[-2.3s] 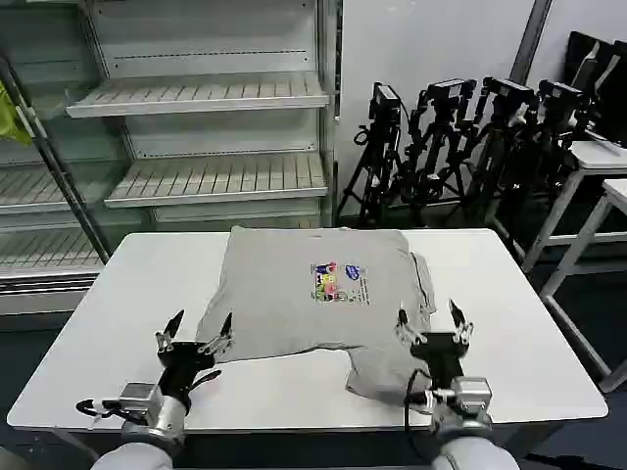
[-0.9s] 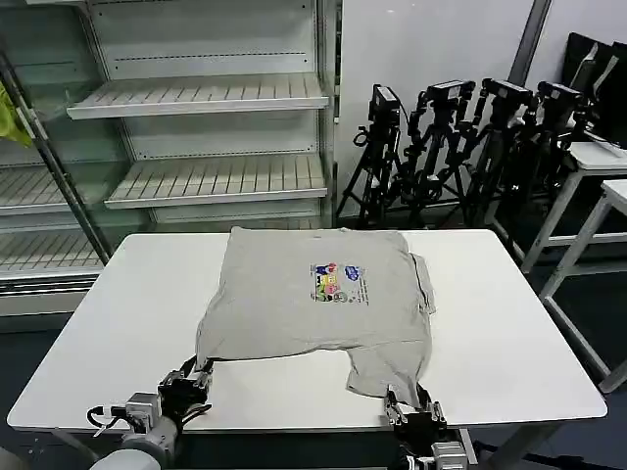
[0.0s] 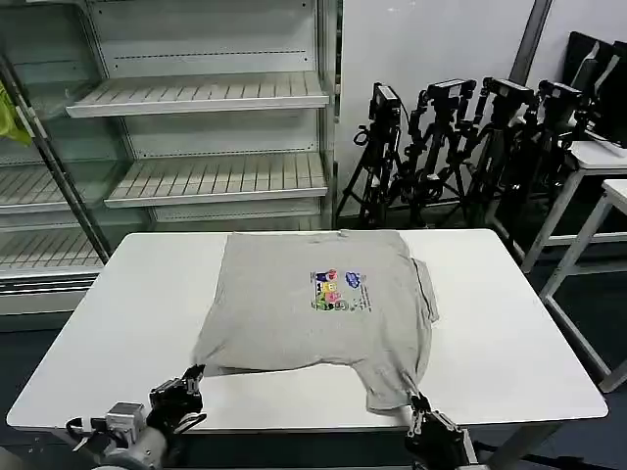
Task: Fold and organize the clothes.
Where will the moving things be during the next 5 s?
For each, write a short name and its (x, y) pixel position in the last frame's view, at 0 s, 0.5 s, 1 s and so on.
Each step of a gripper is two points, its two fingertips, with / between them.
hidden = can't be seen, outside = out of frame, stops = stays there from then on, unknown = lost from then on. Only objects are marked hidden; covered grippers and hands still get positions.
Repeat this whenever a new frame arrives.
gray printed shirt: (321, 307) (321, 301) (320, 294) (319, 287) (321, 285) (322, 285) (322, 285) (322, 286) (323, 289) (325, 295) (330, 314)
robot's left gripper: (201, 360)/(203, 360) (196, 343)/(198, 343) (200, 317)/(202, 318) (203, 300)/(205, 300) (209, 292)/(217, 293) (197, 292)/(229, 296) (199, 310)/(232, 311) (222, 322)/(224, 322) (221, 329)/(223, 329) (222, 334)/(224, 334) (215, 341)/(217, 341)
robot's right gripper: (417, 384)/(417, 384) (441, 348)/(441, 348) (434, 303)/(434, 303) (411, 278)/(411, 278) (403, 267)/(403, 267) (381, 271)/(411, 266) (395, 280)/(427, 276) (419, 302)/(419, 302) (415, 313)/(415, 313) (417, 327)/(417, 327) (428, 354)/(428, 354)

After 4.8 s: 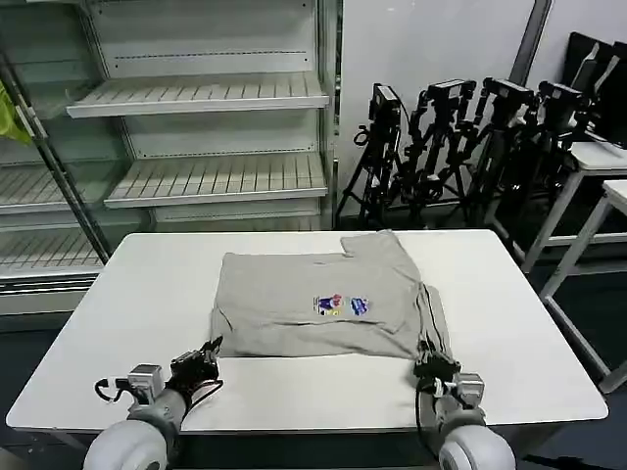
gray printed shirt: (328, 304) (329, 327) (328, 339) stops
robot's left gripper: (218, 335)/(220, 335) (203, 355)/(217, 355) (186, 362)/(225, 363) (181, 319)/(219, 321) (205, 286)/(238, 289) (226, 272)/(256, 275) (238, 271)/(240, 271) (235, 278)/(236, 278) (233, 280)/(235, 280) (225, 273)/(227, 273) (219, 271)/(221, 271)
robot's right gripper: (422, 344)/(422, 344) (439, 363)/(439, 363) (437, 349)/(478, 348) (433, 298)/(472, 297) (410, 260)/(443, 258) (403, 253)/(431, 252) (399, 257)/(414, 257) (402, 263)/(402, 263) (393, 255)/(393, 255) (404, 231)/(404, 231) (425, 242)/(425, 242)

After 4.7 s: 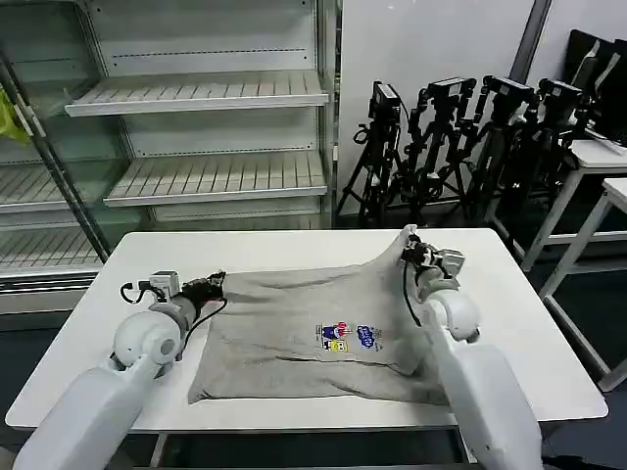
gray printed shirt: (326, 333) (327, 339) (329, 347) (331, 355) (331, 356) (331, 356) (331, 356) (322, 356) (262, 351) (238, 347) (268, 347)
robot's left gripper: (222, 270)/(224, 270) (218, 277)/(220, 277) (218, 307)/(223, 308) (204, 320)/(237, 322) (190, 328)/(221, 319) (211, 337)/(213, 336) (223, 346)/(224, 345) (222, 344)/(224, 343) (160, 324)/(161, 323) (121, 301)/(122, 300) (218, 293)/(219, 292)
robot's right gripper: (412, 229)/(412, 229) (434, 257)/(434, 257) (443, 305)/(443, 305) (432, 324)/(469, 326) (450, 332)/(489, 335) (453, 337)/(494, 341) (464, 337)/(506, 342) (467, 332)/(510, 338) (464, 328)/(506, 334) (457, 331)/(499, 338) (453, 336)/(494, 342)

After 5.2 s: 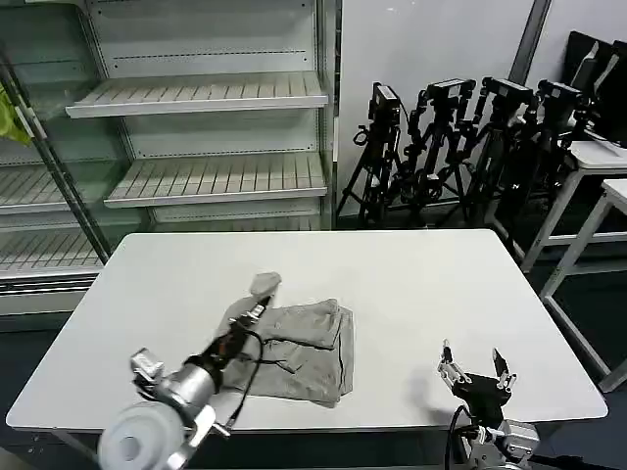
gray printed shirt: (283, 347) (284, 349) (285, 351) (285, 352) (285, 352) (285, 352) (286, 352) (263, 348) (189, 328) (134, 308) (197, 306)
robot's left gripper: (253, 296)/(254, 295) (294, 330)/(310, 309) (288, 334)/(309, 316) (214, 327)/(237, 307) (210, 345)/(233, 330) (231, 341)/(250, 329) (243, 334)/(243, 333) (240, 332)/(241, 331) (153, 298)/(154, 298) (109, 270)/(111, 270) (213, 286)/(214, 286)
robot's right gripper: (450, 336)/(491, 343) (446, 339)/(486, 345) (430, 343)/(469, 348) (420, 347)/(459, 350) (416, 352)/(454, 354) (419, 354)/(458, 357) (419, 354)/(457, 357) (420, 350)/(459, 354) (415, 343)/(454, 346) (404, 337)/(442, 339) (409, 343)/(448, 345)

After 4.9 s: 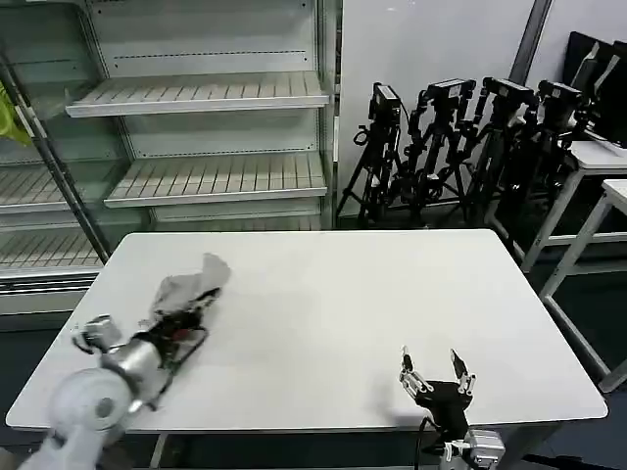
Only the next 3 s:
gray printed shirt: (182, 305) (258, 307) (279, 313) (301, 318) stops
robot's left gripper: (192, 285)/(193, 285) (283, 284)/(284, 283) (321, 286)/(346, 278) (267, 269)/(299, 268) (210, 288)/(248, 289) (198, 306)/(239, 309) (196, 311)/(238, 315)
robot's right gripper: (408, 341)/(447, 343) (412, 345)/(452, 347) (428, 333)/(470, 335) (432, 318)/(476, 317) (421, 313)/(465, 311) (414, 312)/(458, 310) (419, 312)/(463, 310)

